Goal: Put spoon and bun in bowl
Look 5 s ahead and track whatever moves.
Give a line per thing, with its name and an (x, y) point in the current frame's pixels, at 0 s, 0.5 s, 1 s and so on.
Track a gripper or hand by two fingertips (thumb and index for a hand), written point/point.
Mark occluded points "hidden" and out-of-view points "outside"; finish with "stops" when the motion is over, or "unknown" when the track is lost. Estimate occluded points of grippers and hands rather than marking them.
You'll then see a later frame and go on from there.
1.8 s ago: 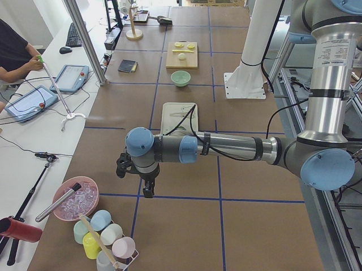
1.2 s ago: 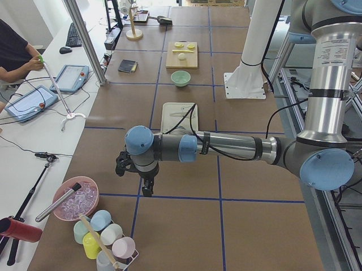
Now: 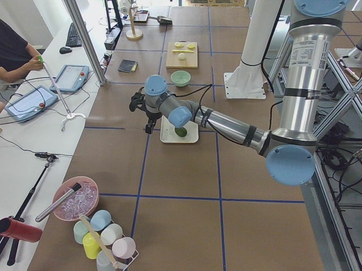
white spoon: hidden (182, 115) (182, 115) (182, 115) (182, 115) (182, 114) (182, 113) (180, 108) (176, 98) (171, 89) (168, 86)
robot's left gripper: (151, 133)/(157, 119) (158, 121)/(162, 107) (169, 114)/(171, 102) (175, 115)/(176, 105) (176, 117)/(177, 110) (176, 117)/(177, 111) (176, 114)/(176, 112) (173, 109)/(173, 107) (168, 100)/(168, 98) (166, 91)/(166, 88) (163, 88)/(163, 86)
robot's right gripper: (173, 2)/outside (172, 3)/outside (172, 4)/(173, 0) (172, 6)/(173, 3) (172, 7)/(174, 3) (172, 7)/(174, 4) (172, 7)/(174, 4) (173, 12)/(174, 9) (172, 25)/(174, 22) (175, 43)/(177, 38) (179, 53)/(180, 48)

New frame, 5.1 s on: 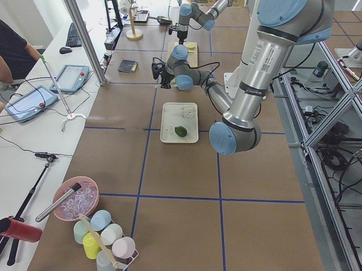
white spoon: (167, 85) (165, 83) (165, 79) (166, 75) (170, 77) (174, 78) (177, 79) (176, 79) (176, 79) (176, 78) hidden
hand on the left: outside outside outside outside outside outside outside outside (30, 50)/(33, 55) (37, 58)/(42, 63) (41, 61)/(45, 66)
robot's left gripper: (163, 88)/(162, 85) (161, 85)/(161, 83) (159, 80)/(158, 78) (160, 76)/(159, 74) (165, 76)/(164, 73) (172, 75)/(171, 73) (172, 77)/(169, 69) (165, 81)/(163, 69) (156, 90)/(157, 79) (146, 97)/(150, 88) (141, 106)/(147, 97)
robot's right gripper: (180, 54)/(181, 49) (181, 58)/(182, 52) (181, 59)/(182, 54) (181, 58)/(182, 56) (181, 57)/(182, 56) (178, 53)/(178, 53) (177, 53)/(177, 52) (174, 53)/(174, 53) (176, 58)/(176, 58) (180, 66)/(180, 66) (178, 71)/(178, 70)

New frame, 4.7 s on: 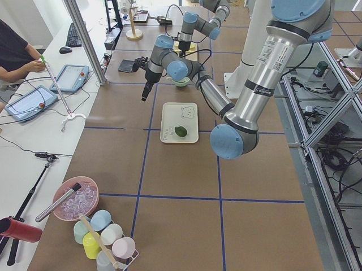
robot's left gripper: (144, 101)/(149, 91) (139, 109)/(146, 100) (133, 119)/(142, 110) (130, 126)/(140, 117) (124, 148)/(136, 137) (132, 178)/(142, 162) (141, 192)/(149, 172) (153, 205)/(158, 184) (152, 202)/(155, 181) stops
robot's right gripper: (180, 68)/(179, 68) (178, 71)/(178, 70) (179, 71)/(178, 66) (179, 70)/(178, 65) (179, 69)/(178, 65) (175, 56)/(174, 51) (174, 40)/(172, 33) (171, 24)/(169, 17) (172, 11)/(170, 6) (173, 4)/(172, 0) (176, 3)/outside

